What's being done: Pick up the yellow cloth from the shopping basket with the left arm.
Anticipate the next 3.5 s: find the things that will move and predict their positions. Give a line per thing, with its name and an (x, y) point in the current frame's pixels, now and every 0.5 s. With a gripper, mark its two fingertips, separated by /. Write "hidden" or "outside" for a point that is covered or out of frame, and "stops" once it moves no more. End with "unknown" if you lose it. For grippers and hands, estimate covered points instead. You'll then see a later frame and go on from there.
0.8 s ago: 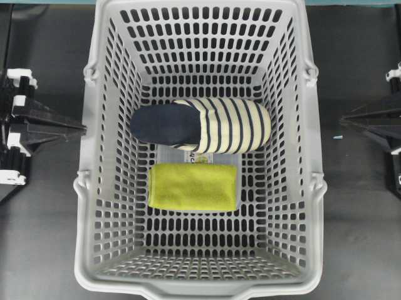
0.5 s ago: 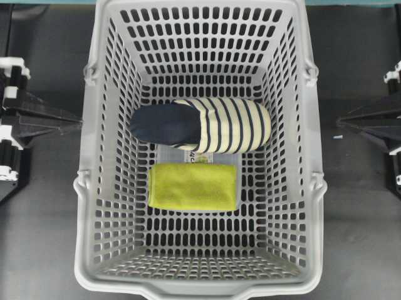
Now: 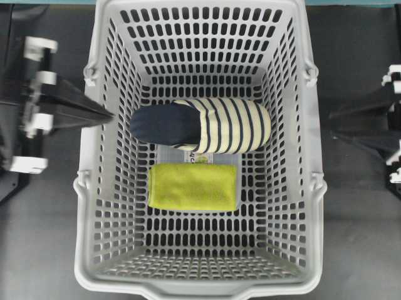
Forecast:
yellow cloth: (192, 187) (192, 187) (192, 187) (192, 187) (192, 182) (195, 173) (197, 168) (198, 165)
robot's left gripper: (127, 112)/(127, 117) (189, 119)/(185, 163) (221, 164)/(215, 208) (201, 171)/(197, 204) (204, 178)/(202, 189) (221, 159)/(220, 174) (223, 154)/(222, 168) (224, 151)/(222, 166)
robot's right gripper: (344, 134)/(343, 107) (348, 142)/(347, 92) (348, 142)/(348, 92) (348, 142)/(347, 92) (348, 141)/(347, 92) (350, 140)/(349, 92) (355, 139)/(354, 91) (355, 140)/(354, 92)

